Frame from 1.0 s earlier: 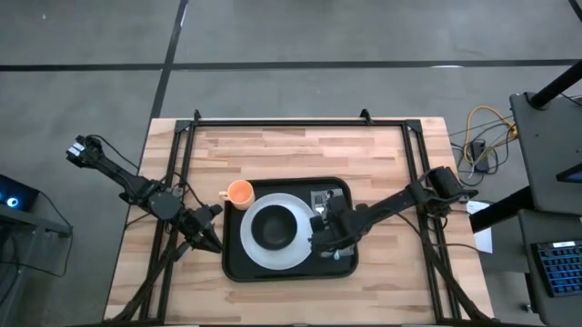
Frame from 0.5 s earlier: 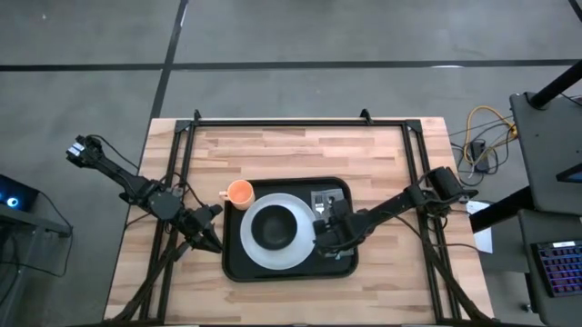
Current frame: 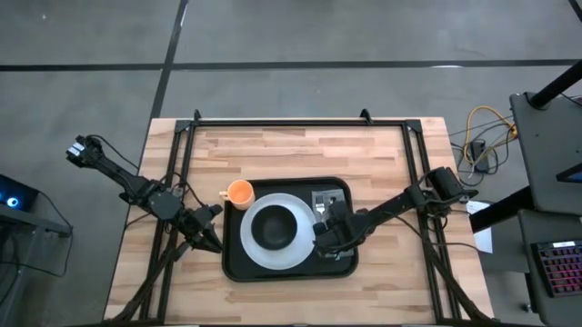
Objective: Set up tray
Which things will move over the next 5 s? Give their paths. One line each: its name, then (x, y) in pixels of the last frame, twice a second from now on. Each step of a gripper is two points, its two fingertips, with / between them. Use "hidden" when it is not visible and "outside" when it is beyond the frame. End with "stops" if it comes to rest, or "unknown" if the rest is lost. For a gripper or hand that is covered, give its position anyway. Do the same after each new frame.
robot's left gripper: (222, 251)/(221, 253) (221, 250)/(219, 251) (218, 224)/(217, 226) (216, 223)/(215, 224) (220, 219)/(219, 221) (215, 225)/(215, 227) (190, 243)/(188, 244) (214, 226)/(213, 227) (217, 227)/(216, 228) (217, 227)/(216, 229) (214, 231)/(213, 232)
robot's right gripper: (333, 220)/(339, 219) (338, 209)/(345, 205) (349, 198)/(357, 191) (356, 220)/(360, 213) (361, 244)/(361, 238) (358, 257)/(355, 253) (378, 248)/(374, 243) (385, 243)/(382, 239) (391, 240)/(388, 237) (392, 240)/(389, 236) (388, 236)/(385, 232)

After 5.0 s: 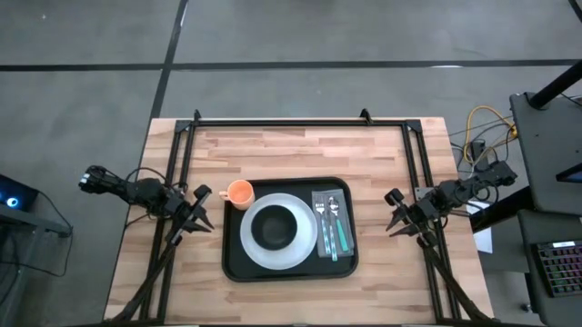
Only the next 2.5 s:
robot's left gripper: (214, 231)/(213, 232) (216, 232)/(215, 233) (221, 235)/(220, 236) (224, 237)/(223, 238) stops

